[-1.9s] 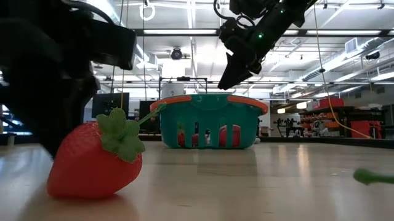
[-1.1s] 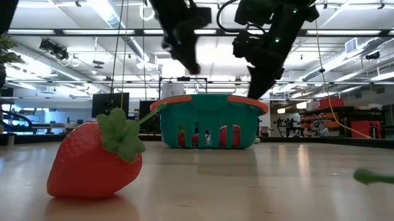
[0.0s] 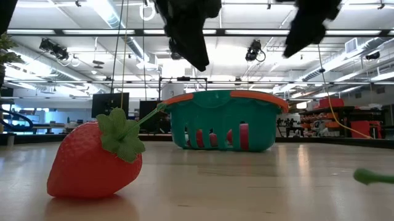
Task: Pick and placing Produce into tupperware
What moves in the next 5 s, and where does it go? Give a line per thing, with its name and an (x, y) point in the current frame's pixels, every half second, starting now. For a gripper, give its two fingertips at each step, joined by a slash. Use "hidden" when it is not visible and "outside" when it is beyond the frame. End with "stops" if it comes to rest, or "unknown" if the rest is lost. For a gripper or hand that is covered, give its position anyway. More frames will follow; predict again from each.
green toy bell pepper: hidden hidden hidden (386, 152) (371, 148) (333, 140) (274, 60) (242, 67) hidden hidden hidden
robot's left gripper: (205, 69)/(208, 64) (186, 42)/(182, 27) (167, 24)/outside (154, 13)/outside (154, 14)/outside (154, 14)/outside (154, 14)/outside (153, 14)/outside (153, 14)/outside (140, 83)/(124, 65) (150, 74)/(85, 18)
robot's right gripper: (287, 48)/(285, 58) outside outside outside outside/(363, 161) (348, 159)/(313, 151) (276, 57)/(267, 68) (234, 58)/(238, 65) (231, 107)/(236, 107) (241, 22)/(244, 41) outside/(263, 16)

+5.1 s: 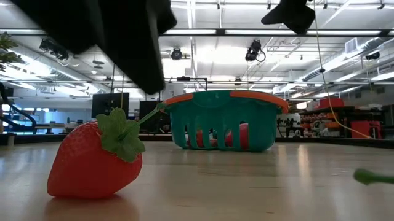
red toy strawberry: (96, 157) (96, 158) (95, 158) (91, 158) (118, 131) (188, 72) (226, 47) hidden hidden hidden hidden
green-stemmed toy produce: (377, 177) (377, 177) (377, 177) (377, 177) (377, 177) (377, 177) (377, 177) (377, 177) (377, 177) (371, 179) (365, 181)
robot's left gripper: (156, 85)/(94, 41) (183, 115)/(159, 107) (179, 123)/(160, 116) (171, 161)/(154, 170) (171, 158)/(169, 159) (219, 47)/(219, 47) (258, 52)/(258, 52) (254, 94)/(258, 93) (266, 12)/(273, 0) outside outside
robot's right gripper: outside/(264, 20) (275, 13)/(268, 39) (274, 12)/(268, 38) (275, 13)/(268, 38) (274, 13)/(268, 38) (286, 20)/(281, 46) outside/(378, 45) outside outside outside outside

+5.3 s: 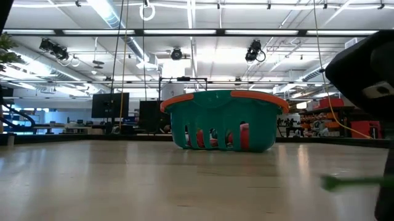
robot's right gripper: outside/(364, 208) (272, 25)/(272, 25) (250, 59)/(252, 59) (240, 95)/(243, 97) (264, 71)/(266, 82) outside outside outside outside outside outside/(329, 10)

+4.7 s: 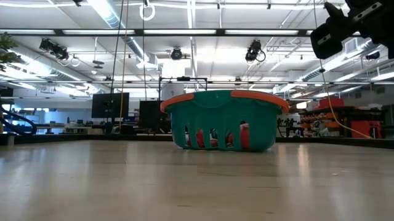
robot's left gripper: outside outside outside outside outside outside (79, 2)/outside (82, 16)/(79, 14) (81, 16)/(80, 14) (81, 15)/(77, 13) (76, 33)/(74, 32)
robot's right gripper: outside/(328, 2) outside outside outside/(341, 4) (358, 3)/(330, 21) (356, 3)/(329, 21) (356, 6)/(329, 25) (356, 1)/(329, 20) stops

